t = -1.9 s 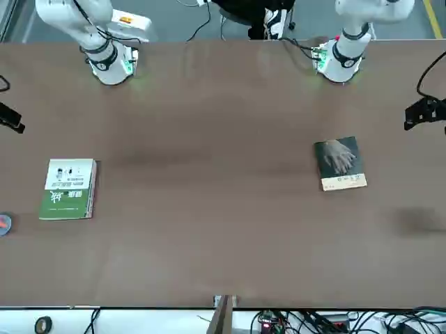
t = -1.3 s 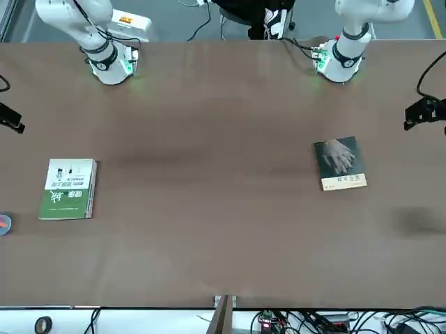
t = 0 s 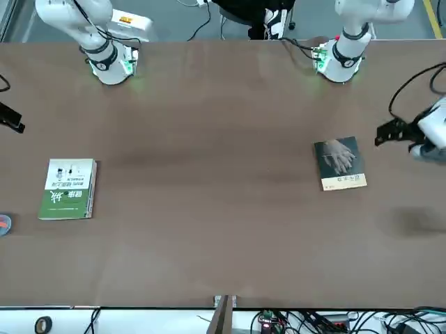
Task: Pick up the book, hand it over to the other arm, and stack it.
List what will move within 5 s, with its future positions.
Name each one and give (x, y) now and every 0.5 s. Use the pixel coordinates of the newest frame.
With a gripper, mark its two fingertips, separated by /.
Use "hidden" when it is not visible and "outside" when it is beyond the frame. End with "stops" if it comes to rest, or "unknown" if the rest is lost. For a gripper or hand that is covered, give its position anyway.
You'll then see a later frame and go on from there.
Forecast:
right gripper: (375, 143)/(378, 145) (371, 151)/(374, 154) (367, 159)/(370, 162) (362, 160)/(365, 162) (357, 157)/(360, 160) (351, 153)/(356, 157) (354, 149)/(374, 156) (355, 146)/(372, 155) (355, 145)/(370, 154) stops

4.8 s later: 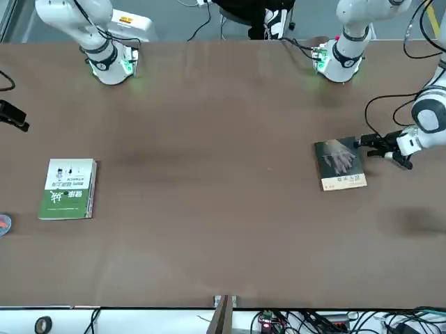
right gripper: (353, 145)/(367, 154) (353, 147)/(366, 157) (352, 149)/(364, 159) (352, 151)/(363, 162) (351, 153)/(362, 163) (351, 154)/(362, 164) (350, 156)/(360, 165) (349, 157)/(359, 166) (348, 159)/(357, 167) (349, 161)/(355, 167) (349, 163)/(353, 168)

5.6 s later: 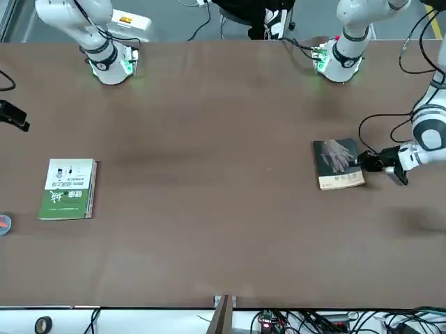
dark book with hands on cover: (338, 164) (338, 164) (337, 162) (337, 161) (330, 159) (317, 157) (297, 156) (275, 155) (254, 152) (235, 150) (216, 146)
left gripper: (29, 125)/(26, 131) (29, 125)/(26, 131) (29, 125)/(26, 131) (29, 125)/(26, 131) (29, 125)/(26, 131) (29, 125)/(26, 131) (30, 125)/(27, 131) (31, 125)/(28, 131) (36, 125)/(32, 130) (39, 127)/(25, 133) (47, 134)/(32, 140)
right gripper: (349, 164)/(352, 167) (349, 164)/(352, 167) (348, 162)/(351, 165) (348, 160)/(350, 164) (343, 159)/(344, 163) (331, 159)/(332, 162) (311, 158)/(313, 162) (290, 157)/(291, 161) (269, 153)/(270, 157) (250, 151)/(251, 154) (231, 147)/(232, 150)

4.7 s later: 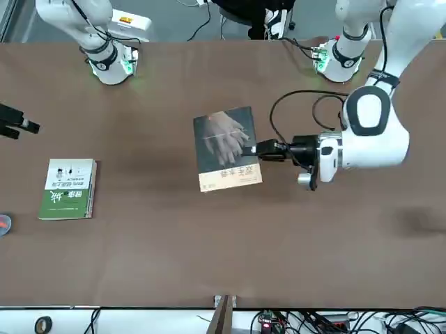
dark book with hands on cover: (227, 150) (209, 144) (196, 140) (186, 137) (179, 136) (174, 138) (169, 140) (168, 141) (161, 141) (148, 140) (145, 140)
left gripper: (39, 129)/(18, 136) (52, 137)/(41, 144) (58, 139)/(55, 146) (61, 136)/(63, 144) (66, 138)/(73, 146) (75, 145)/(86, 152) (85, 152)/(98, 158) (92, 154)/(104, 161) (100, 157)/(112, 163) (105, 159)/(117, 165) (106, 158)/(118, 165)
right gripper: (242, 150)/(243, 154) (223, 145)/(225, 148) (210, 141)/(212, 145) (200, 139)/(202, 142) (193, 138)/(194, 141) (188, 139)/(189, 143) (183, 141)/(185, 144) (183, 141)/(184, 145) (175, 141)/(176, 144) (162, 139)/(164, 143) (159, 138)/(160, 142)

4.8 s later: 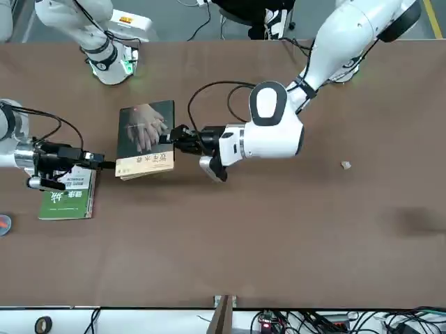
dark book with hands on cover: (146, 140) (145, 140) (143, 139) (140, 138) (139, 137) (137, 136) (136, 136) (136, 137) (137, 138) (135, 137) (132, 136)
left gripper: (105, 159)/(117, 165) (107, 158)/(119, 165) (111, 156)/(121, 163) (115, 153)/(122, 160) (114, 148)/(121, 156) (114, 144)/(119, 152) (116, 141)/(120, 149) (121, 139)/(122, 147) (126, 138)/(125, 145) (126, 135)/(124, 142) (123, 134)/(122, 139)
right gripper: (159, 138)/(160, 142) (158, 138)/(159, 141) (156, 137)/(157, 140) (154, 136)/(155, 139) (152, 135)/(153, 138) (150, 134)/(152, 138) stops

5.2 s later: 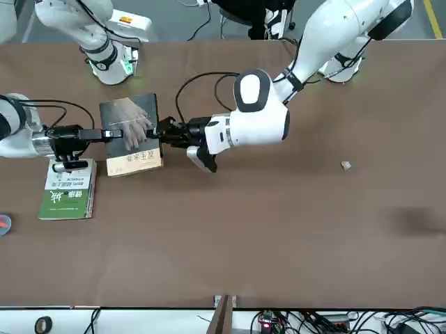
dark book with hands on cover: (131, 135) (121, 135) (102, 137) (81, 141) (67, 145) (61, 144) (57, 145) (54, 150) (52, 157) (49, 164) (50, 168)
left gripper: (123, 134)/(121, 138) (111, 134)/(109, 138) (92, 135)/(90, 139) (71, 138)/(70, 141) (58, 141)/(57, 143) (52, 140)/(52, 143) (49, 142)/(49, 145) (46, 147)/(46, 150) (43, 153)/(43, 156) (40, 160)/(40, 163) (43, 164)/(43, 167)
right gripper: (146, 134)/(150, 139) (144, 130)/(159, 144) (152, 135)/(172, 153) (176, 147)/(198, 165) (217, 159)/(240, 173) (252, 166)/(273, 176) (284, 168)/(305, 177) (317, 170)/(341, 178) (349, 166)/(376, 176) (382, 163)/(412, 174) (380, 144)/(408, 151)

